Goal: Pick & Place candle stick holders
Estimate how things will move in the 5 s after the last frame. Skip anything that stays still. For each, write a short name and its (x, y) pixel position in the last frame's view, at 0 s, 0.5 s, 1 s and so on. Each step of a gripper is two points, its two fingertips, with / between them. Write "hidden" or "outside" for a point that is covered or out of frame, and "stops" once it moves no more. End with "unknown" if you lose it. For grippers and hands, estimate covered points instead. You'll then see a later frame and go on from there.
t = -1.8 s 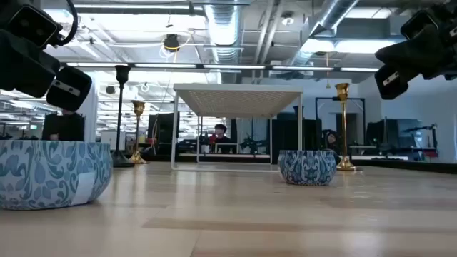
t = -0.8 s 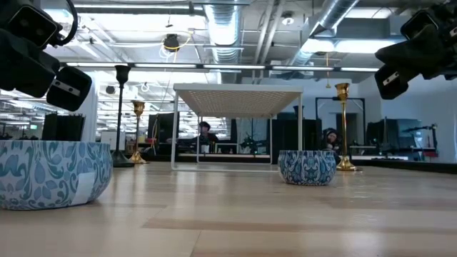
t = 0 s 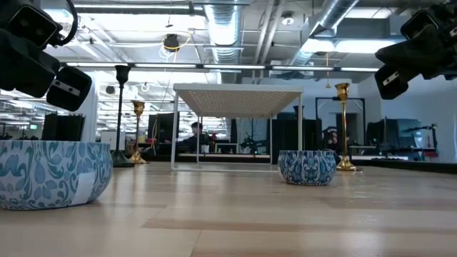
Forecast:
left gripper: (58, 64)/(59, 63) (58, 61)/(60, 60) (61, 48)/(63, 46) (64, 34)/(66, 33) (68, 14)/(70, 12) (69, 11)/(71, 10) (75, 7)/(77, 5) (83, 1)/(86, 1) outside outside outside
right gripper: (376, 53)/(376, 56) (376, 52)/(376, 55) (376, 50)/(376, 53) (376, 48)/(376, 51) (376, 47)/(376, 50) (376, 46)/(376, 49) (376, 32)/(376, 35) (375, 12)/(375, 15) (376, 1)/(377, 3) outside (366, 38)/(368, 40)

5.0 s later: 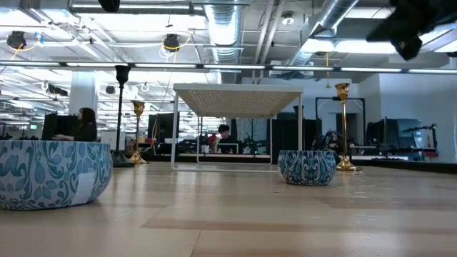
right gripper: (366, 38)/(368, 40) (365, 67)/(368, 70) (361, 89)/(365, 91) (357, 100)/(361, 103) (357, 87)/(361, 90) (376, 39)/(381, 42) (377, 51)/(381, 54) (368, 78)/(372, 80) (366, 101)/(370, 103) (359, 114)/(363, 116) (337, 108)/(348, 106)

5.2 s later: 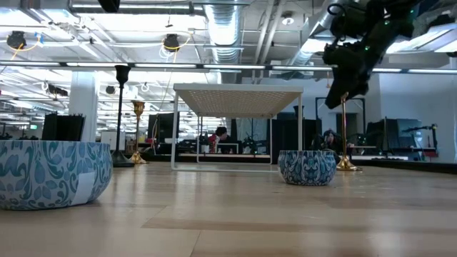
gold candlestick holder: (344, 127) (335, 126) (335, 111) (318, 81) (296, 49) (272, 58) (268, 69) (270, 68) (269, 68) (263, 67) (267, 68)
right gripper: (328, 106)/(343, 103) (332, 109)/(338, 111) (333, 95)/(337, 97) (316, 66)/(320, 68) (295, 34)/(299, 36) (270, 47)/(274, 47) (264, 61)/(268, 61) (261, 59)/(271, 56) (257, 57)/(272, 52) (252, 54)/(275, 46) (244, 49)/(273, 39)

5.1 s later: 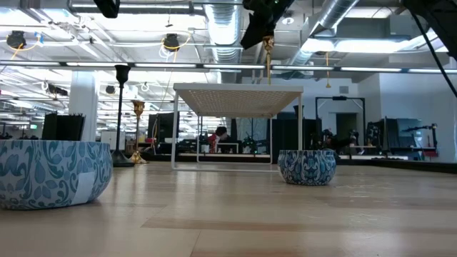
gold candlestick holder: (268, 68) (268, 68) (268, 68) (268, 68) (268, 68) (268, 68) (268, 68) (268, 68) (268, 67) (269, 64) (259, 67)
right gripper: (242, 48)/(272, 37) (239, 36)/(269, 29) outside outside outside (296, 52)/(299, 57) (281, 62)/(287, 71) (265, 67)/(273, 75) (263, 67)/(268, 70) (265, 63)/(269, 65) (255, 68)/(259, 69)

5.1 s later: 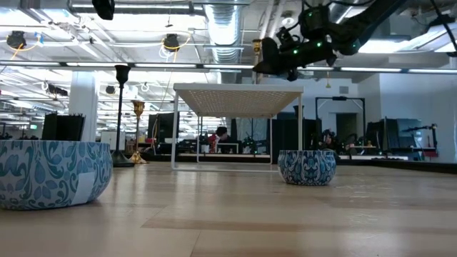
right gripper: (253, 69)/(256, 71) (260, 56)/(265, 59) (267, 43)/(273, 48) (285, 43)/(291, 48) (318, 62)/(321, 66) (333, 99)/(339, 104) (332, 121)/(337, 126) (321, 119)/(332, 126) (303, 126)/(318, 131) (294, 127)/(310, 131) (293, 126)/(308, 130)

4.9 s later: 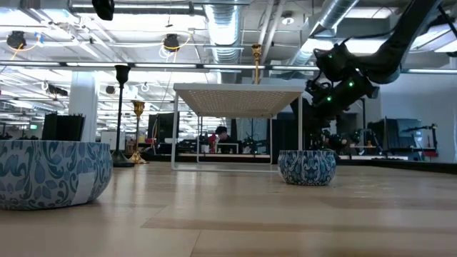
black candlestick holder: (299, 136) (299, 136) (299, 136) (299, 136) (299, 135) (299, 134) (310, 113) (310, 59) (281, 46) (265, 55) (261, 66)
right gripper: (293, 126)/(308, 131) (293, 126)/(307, 129) (296, 127)/(310, 131) (299, 128)/(313, 132) (295, 126)/(305, 129) (296, 124)/(301, 126) (305, 106)/(310, 108) (307, 52)/(311, 54) (276, 39)/(281, 41) (261, 51)/(265, 53) (256, 62)/(260, 64)

